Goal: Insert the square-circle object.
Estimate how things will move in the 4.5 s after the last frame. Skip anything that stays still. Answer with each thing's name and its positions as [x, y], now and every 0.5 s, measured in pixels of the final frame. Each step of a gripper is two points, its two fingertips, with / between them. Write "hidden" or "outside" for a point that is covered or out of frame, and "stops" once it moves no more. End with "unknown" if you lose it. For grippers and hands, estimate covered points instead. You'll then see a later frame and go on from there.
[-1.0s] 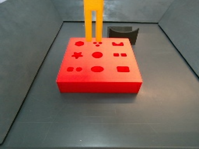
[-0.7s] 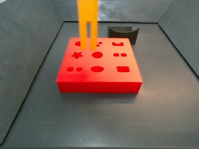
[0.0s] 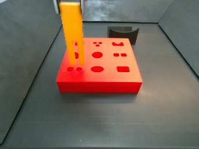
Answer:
yellow two-pronged peg: [74, 34] [72, 37] [70, 39] [69, 40] [72, 41] [71, 44] [72, 51] [77, 59] [79, 60] [78, 61]
red block with shaped holes: [99, 64] [99, 64] [99, 64] [99, 64] [99, 64] [99, 64] [99, 64] [102, 65] stops
gripper: [80, 12]/[62, 12] [79, 16]/[61, 16] [76, 19]/[59, 19] [76, 20]/[58, 20] [79, 21]/[61, 21] [78, 24]/[61, 24] [79, 32]/[63, 32] [84, 44]/[68, 43] [87, 43]/[71, 43] [84, 45]/[68, 45]

